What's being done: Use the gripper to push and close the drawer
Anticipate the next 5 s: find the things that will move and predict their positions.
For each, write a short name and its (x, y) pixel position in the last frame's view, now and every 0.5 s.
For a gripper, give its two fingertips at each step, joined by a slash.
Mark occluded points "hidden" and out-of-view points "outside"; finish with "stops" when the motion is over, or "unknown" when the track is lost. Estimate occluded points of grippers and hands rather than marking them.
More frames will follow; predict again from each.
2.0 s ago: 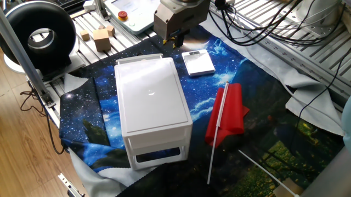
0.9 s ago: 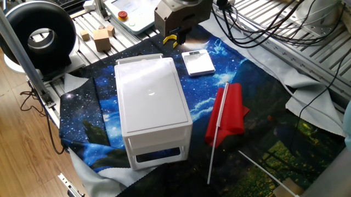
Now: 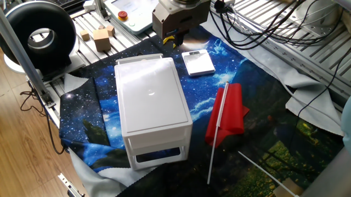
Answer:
gripper: (178, 43)/(180, 43) (176, 46)/(178, 46) (178, 47)/(180, 47) (178, 47)/(180, 47) (179, 47)/(181, 46) (178, 45)/(180, 44) (176, 42)/(177, 41) (171, 39)/(173, 39) (170, 41)/(171, 40) (166, 30)/(168, 30) (155, 31)/(157, 30)

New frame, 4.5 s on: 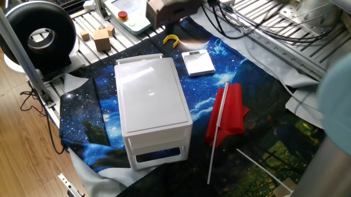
gripper: (168, 32)/(170, 32) (157, 30)/(159, 30) (156, 32)/(158, 31) (158, 29)/(160, 28) (154, 26)/(156, 26) (157, 25)/(159, 25) (150, 17)/(152, 17) (140, 20)/(142, 19) (140, 23)/(142, 22) (139, 23)/(141, 22) (128, 25)/(148, 24)

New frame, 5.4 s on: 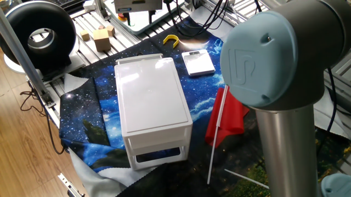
gripper: (132, 25)/(151, 23) (125, 27)/(150, 25) (122, 30)/(147, 30) (124, 34)/(148, 34) (124, 39)/(148, 39) (125, 47)/(149, 44) (126, 52)/(150, 49) (126, 57)/(150, 55) (130, 62)/(149, 60) (129, 64)/(148, 63) (128, 66)/(148, 66)

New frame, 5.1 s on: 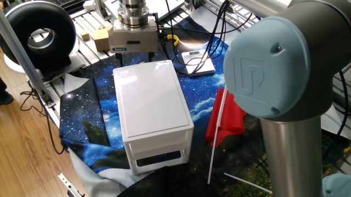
gripper: (128, 67)/(147, 67) (133, 55)/(151, 52) (131, 57)/(150, 54) (129, 66)/(148, 63) (130, 73)/(149, 70) (131, 78)/(150, 74) (130, 79)/(150, 75) (131, 72)/(150, 68) (132, 74)/(151, 70) (136, 80)/(148, 77) (137, 83)/(150, 80)

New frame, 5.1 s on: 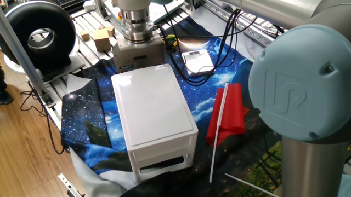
gripper: (137, 83)/(150, 80) (137, 78)/(150, 75) (137, 74)/(149, 71) (135, 64)/(147, 61) (141, 45)/(142, 44) (145, 30)/(146, 28) (134, 35)/(135, 34) (128, 37)/(129, 36) (128, 40)/(129, 38) (132, 38)/(132, 37) (134, 37)/(135, 36)

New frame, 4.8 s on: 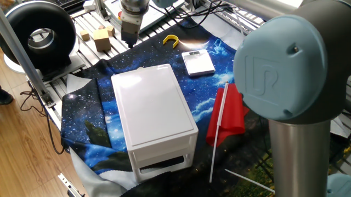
gripper: (133, 37)/(133, 35) (138, 37)/(138, 36) (138, 40)/(138, 38) (137, 38)/(137, 37) (134, 32)/(134, 30) (133, 31)/(133, 29) (135, 31)/(135, 30) (138, 31)/(138, 30) (139, 32)/(139, 31) (146, 44)/(146, 42) (146, 53)/(147, 52)

